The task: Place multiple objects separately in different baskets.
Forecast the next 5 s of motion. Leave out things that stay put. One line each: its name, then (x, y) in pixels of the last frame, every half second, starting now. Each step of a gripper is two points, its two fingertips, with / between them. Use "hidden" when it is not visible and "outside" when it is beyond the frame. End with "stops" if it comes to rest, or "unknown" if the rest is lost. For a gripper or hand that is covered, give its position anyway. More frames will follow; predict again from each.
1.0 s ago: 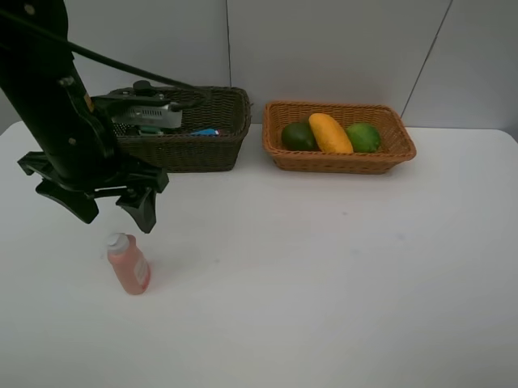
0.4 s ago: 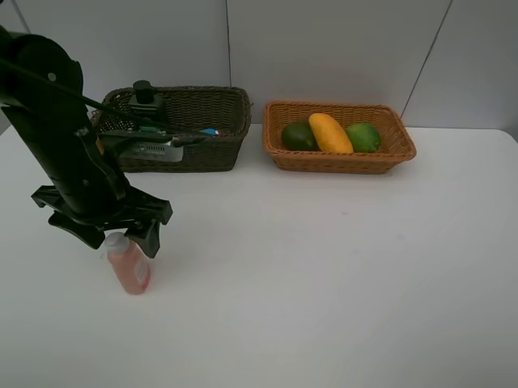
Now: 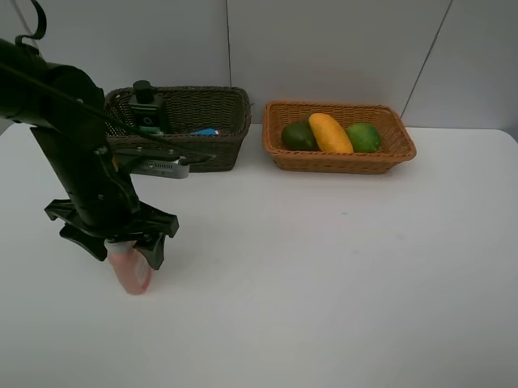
pink bottle with white cap: (129, 264) (132, 266) (136, 268) (132, 239) (134, 135) (165, 87) (177, 106) (187, 117) stops
black gripper: (103, 260)/(156, 269) (111, 259)/(153, 267) (119, 258)/(149, 265) (116, 228)/(147, 238) (119, 124)/(149, 136) (157, 76)/(177, 89) (170, 99)/(188, 110) (180, 105)/(198, 116) (173, 103)/(201, 117) (162, 92)/(195, 108) (129, 79)/(167, 99)

